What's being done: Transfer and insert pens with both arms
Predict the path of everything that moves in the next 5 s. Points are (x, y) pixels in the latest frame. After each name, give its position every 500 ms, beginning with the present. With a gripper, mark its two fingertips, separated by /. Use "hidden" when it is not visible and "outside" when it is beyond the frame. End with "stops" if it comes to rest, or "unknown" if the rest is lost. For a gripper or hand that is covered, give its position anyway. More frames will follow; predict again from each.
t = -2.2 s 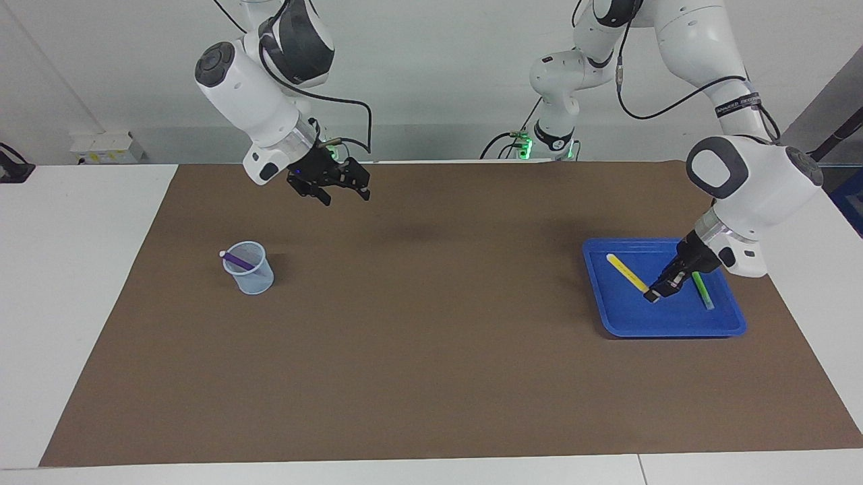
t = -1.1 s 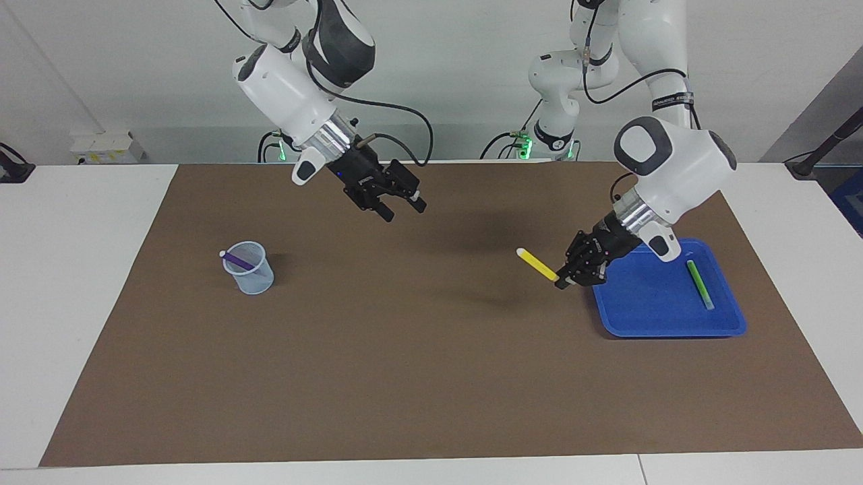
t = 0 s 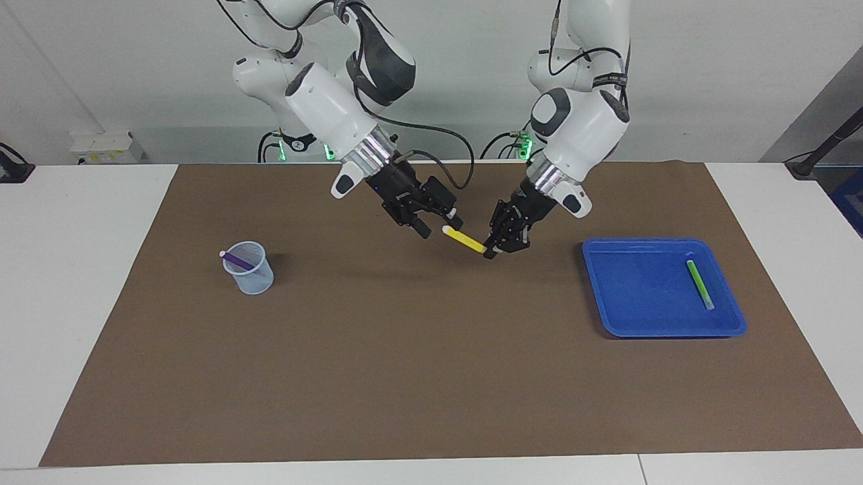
yellow pen: (468, 241) (462, 234) (461, 231) (459, 228) (457, 225) (458, 225) (458, 225) (456, 226) (396, 227) (315, 237) (240, 248)
robot's left gripper: (488, 258)/(486, 253) (483, 250)/(481, 245) (480, 246)/(477, 241) (477, 243)/(475, 238) (477, 241)/(475, 236) (478, 241)/(476, 236) (479, 241)/(477, 236) (481, 244)/(474, 227) (486, 243)/(479, 219) (554, 239)/(557, 220) (603, 228)/(613, 213)
robot's right gripper: (429, 235)/(458, 227) (430, 235)/(458, 227) (436, 234)/(460, 228) (441, 229)/(464, 224) (447, 221)/(464, 218) (447, 222)/(460, 219) (450, 222)/(456, 220) (445, 222)/(451, 221) (390, 224)/(398, 222) (284, 238)/(292, 234) (235, 247)/(243, 243)

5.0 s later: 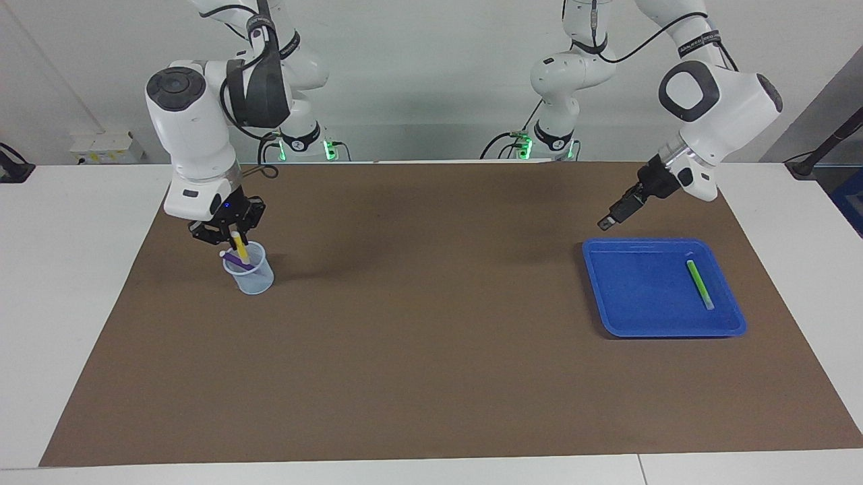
yellow pen: (240, 248) (241, 250) (244, 259) (249, 278) stops
robot's left gripper: (603, 228)/(612, 213) (632, 220)/(655, 213) (661, 228)/(691, 225) (670, 242)/(703, 242) (678, 255)/(714, 258) (686, 270)/(720, 273) (686, 284)/(719, 287) (687, 290)/(719, 292) (688, 293)/(717, 296) (692, 295)/(718, 297) (696, 297)/(719, 299)
robot's right gripper: (235, 246)/(243, 243) (235, 248)/(243, 245) (233, 246)/(248, 239) (228, 233)/(269, 215) (285, 220)/(324, 202) (349, 203)/(387, 191) (358, 205)/(395, 194) (375, 198)/(412, 190) stops

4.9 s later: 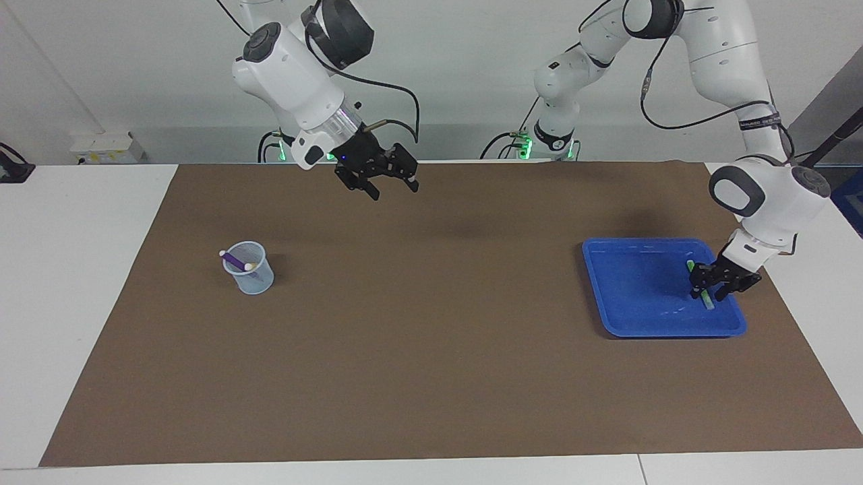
green pen: (700, 284) (700, 284) (701, 284) (700, 284) (700, 283) (697, 275) (690, 264) (680, 265) (654, 271) (617, 278) (566, 269)
robot's left gripper: (696, 297)/(719, 299) (697, 298)/(718, 299) (704, 300)/(711, 301) (704, 300)/(711, 301) (703, 298)/(710, 298) (701, 293)/(707, 293) (696, 280)/(701, 278) (692, 282)/(694, 279) (675, 285)/(675, 281) (629, 295)/(627, 290) (565, 286)/(563, 281)

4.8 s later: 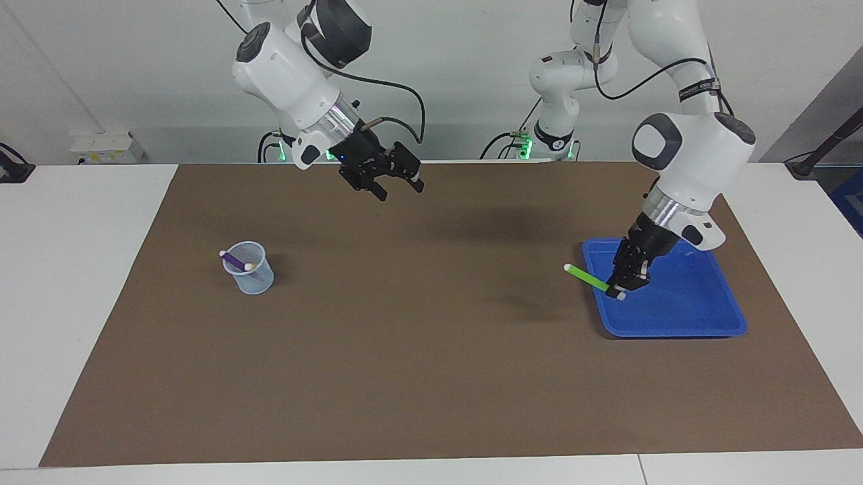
green pen: (595, 282) (528, 252) (468, 227) (460, 222) (457, 220) stops
robot's left gripper: (593, 294)/(592, 289) (531, 265)/(530, 261) (483, 240)/(482, 236) (471, 234)/(470, 230) (473, 233)/(472, 228) (474, 233)/(471, 229) (473, 233)/(471, 228) (473, 233)/(470, 228) (473, 233)/(470, 228) (472, 233)/(470, 228) (476, 236)/(468, 222)
robot's right gripper: (391, 197)/(425, 188) (405, 210)/(437, 202) (421, 225)/(449, 218) (431, 218)/(458, 212) (429, 215)/(457, 207) (430, 214)/(456, 207) (430, 214)/(454, 207) (432, 216)/(452, 210) (438, 215)/(448, 212) stops

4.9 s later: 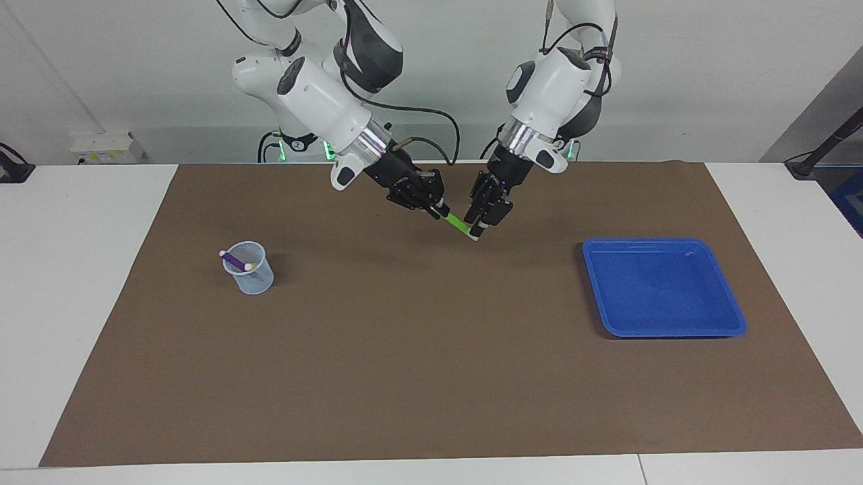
green pen: (454, 222) (441, 226) (364, 225) (281, 224) (245, 246) (244, 262) stops
robot's left gripper: (475, 235)/(469, 224) (481, 236)/(469, 214) (487, 238)/(479, 217) (514, 235)/(522, 217) (584, 224)/(602, 215) (627, 214)/(654, 209) (648, 204)/(685, 202) (664, 196)/(706, 194) (654, 196)/(698, 196) (659, 188)/(705, 189) (666, 189)/(713, 188)
robot's right gripper: (440, 215)/(447, 213) (430, 221)/(437, 218) (373, 228)/(381, 225) (277, 220)/(286, 217) (231, 239)/(240, 235) (240, 246)/(250, 242) (222, 234)/(262, 216) (224, 201)/(269, 185) (207, 159)/(255, 147) (209, 181)/(259, 170) (219, 189)/(268, 178)

